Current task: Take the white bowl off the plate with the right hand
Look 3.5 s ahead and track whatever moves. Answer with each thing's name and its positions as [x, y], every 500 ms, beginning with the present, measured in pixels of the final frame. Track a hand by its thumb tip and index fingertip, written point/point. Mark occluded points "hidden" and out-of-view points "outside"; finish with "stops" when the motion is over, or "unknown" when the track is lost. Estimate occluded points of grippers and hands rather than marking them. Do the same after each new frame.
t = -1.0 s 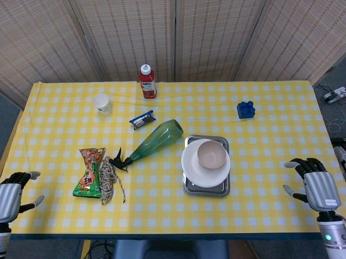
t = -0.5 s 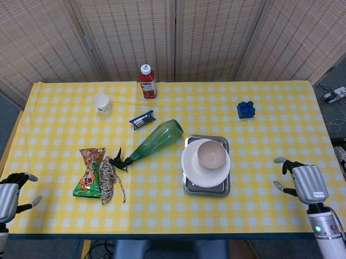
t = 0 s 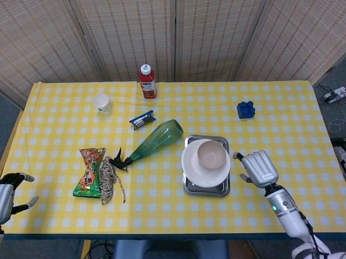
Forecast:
off-white bowl: [212, 154] [212, 154] [216, 152] [221, 141] [233, 134] [244, 144] [243, 149] [243, 150]
right robot hand: [241, 175]/[234, 157] [226, 173]/[221, 158] [219, 169]/[215, 158] [220, 157]/[218, 148] [231, 152]/[231, 140] [243, 162]/[243, 148] [249, 172]/[245, 147] [262, 175]/[259, 153]

